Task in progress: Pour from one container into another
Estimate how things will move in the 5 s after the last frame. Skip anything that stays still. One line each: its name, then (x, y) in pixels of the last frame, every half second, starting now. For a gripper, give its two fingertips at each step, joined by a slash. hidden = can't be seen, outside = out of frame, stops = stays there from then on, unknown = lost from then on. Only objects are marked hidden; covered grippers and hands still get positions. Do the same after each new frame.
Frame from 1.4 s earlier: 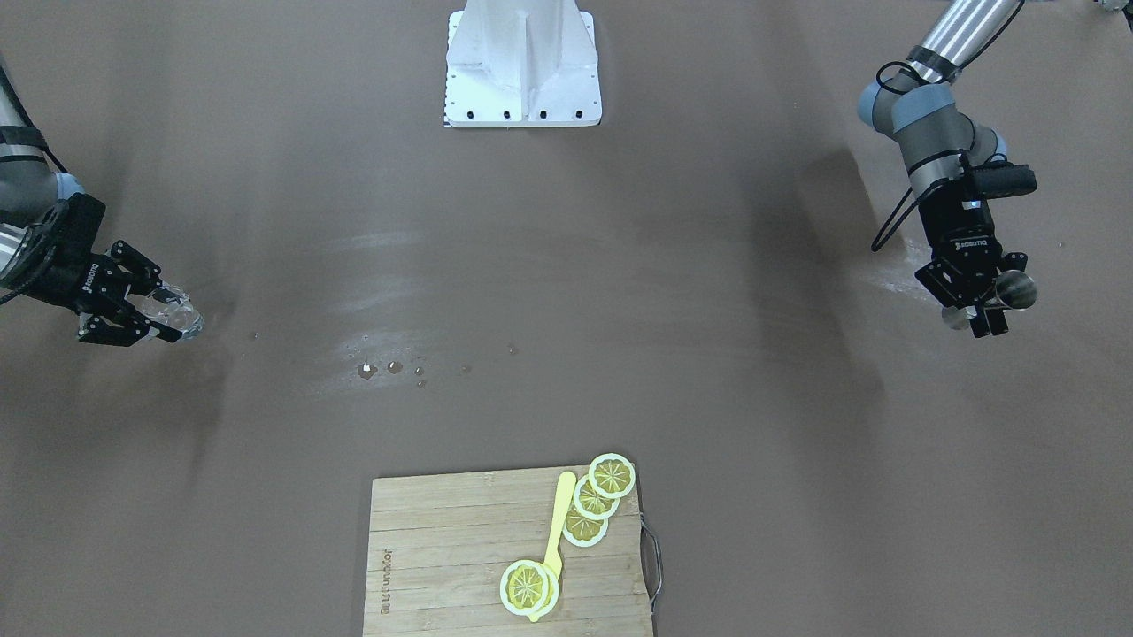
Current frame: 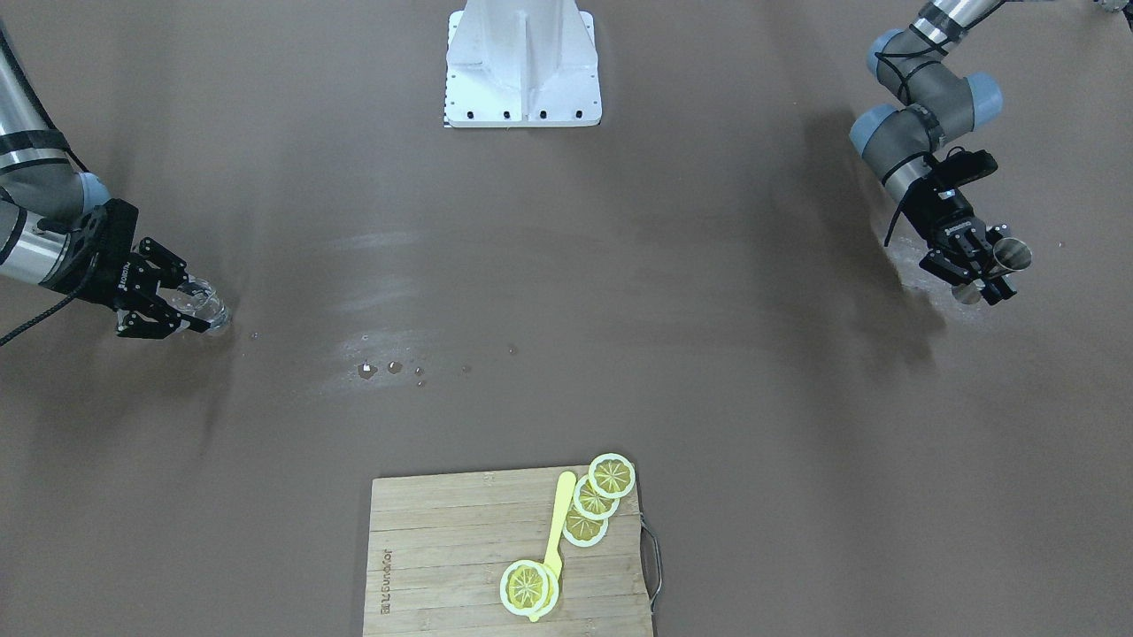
steel jigger: (991, 273) (1007, 273) (1017, 273) (1012, 275) stops
robot's left gripper: (1011, 299)/(999, 303) (1033, 297)/(1022, 302) (1037, 298)/(1027, 302) (1038, 298)/(1028, 303) (1047, 285)/(1007, 303) (1056, 264)/(1009, 282) (1034, 241)/(979, 254) (971, 229)/(913, 237) (822, 235)/(756, 243) (727, 250)/(657, 238) (763, 311)/(690, 293)
robot's right gripper: (218, 297)/(215, 324) (221, 296)/(217, 325) (216, 282)/(210, 334) (220, 273)/(213, 327) (211, 266)/(200, 324) (187, 282)/(161, 346) (92, 336)/(34, 400) outside outside outside outside

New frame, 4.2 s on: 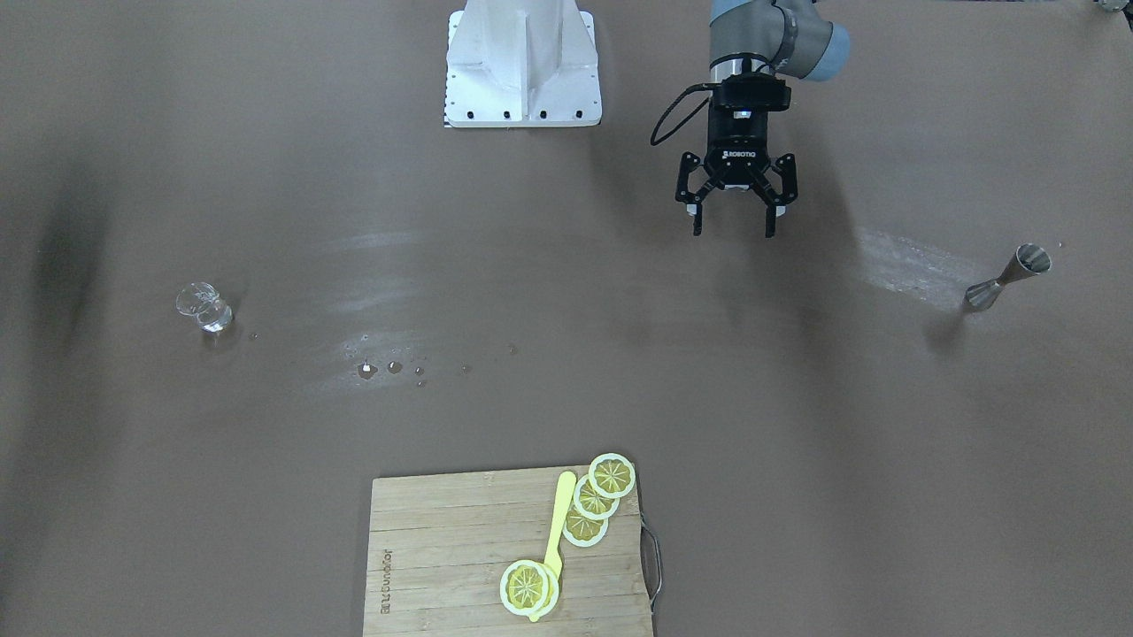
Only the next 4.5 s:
robot's left gripper: (771, 239)/(704, 238) (728, 270)/(656, 255) (805, 334)/(731, 317) (976, 357)/(907, 356) outside/(1078, 305) outside outside outside stops

